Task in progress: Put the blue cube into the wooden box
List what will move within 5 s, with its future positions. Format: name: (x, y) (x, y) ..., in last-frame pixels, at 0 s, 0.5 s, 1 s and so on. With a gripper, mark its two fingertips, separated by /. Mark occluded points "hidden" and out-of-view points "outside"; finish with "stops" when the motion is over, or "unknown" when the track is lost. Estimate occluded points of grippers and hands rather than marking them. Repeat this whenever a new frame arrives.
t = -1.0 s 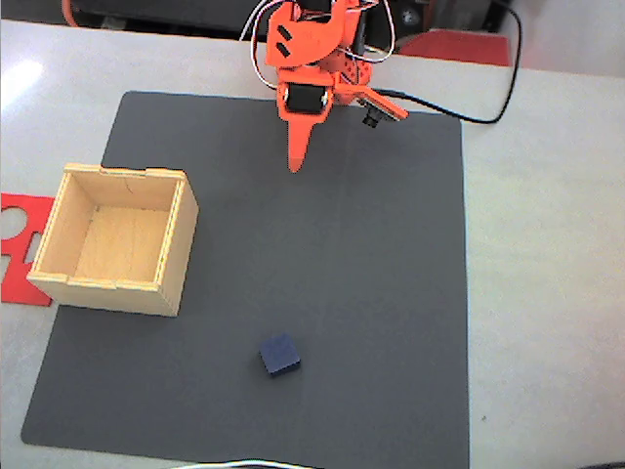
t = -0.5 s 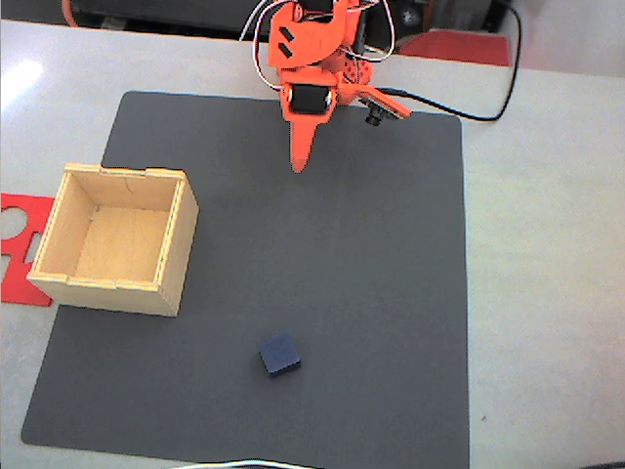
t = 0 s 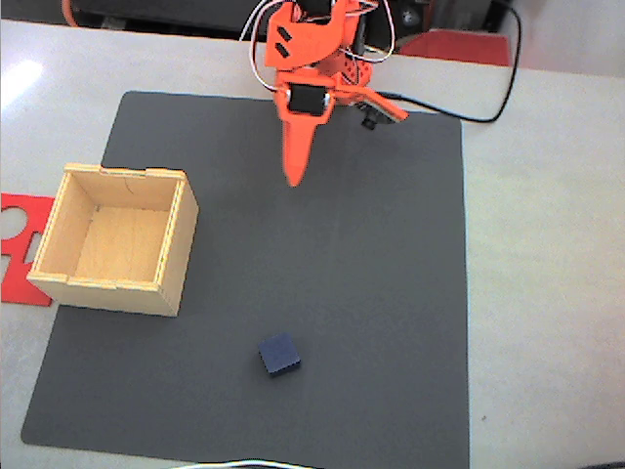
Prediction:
dark blue cube: (280, 356) (280, 356) (280, 356) (280, 356) (280, 356) (281, 357) (281, 357) (169, 273) (29, 166) (31, 177) (42, 194)
gripper: (290, 180)/(292, 185) (263, 226)/(265, 235) (252, 297)/(254, 313) (248, 329)/(251, 360) (269, 350)/(277, 393) (280, 352)/(290, 385) (280, 354)/(285, 368) (210, 313)/(212, 328) (39, 167)/(24, 175) (39, 178)/(22, 186) (46, 186)/(30, 195)

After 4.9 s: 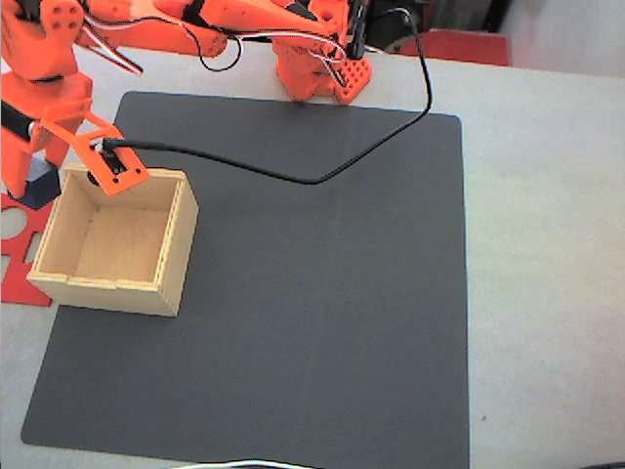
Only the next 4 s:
dark blue cube: (34, 184) (72, 234) (84, 248) (96, 262) (106, 273) stops
gripper: (41, 180)/(25, 189) (76, 229)/(61, 240) (97, 246)/(84, 257) (110, 255)/(92, 273) (120, 264)/(119, 265) (115, 215)/(115, 215) outside outside (286, 134)/(286, 134)

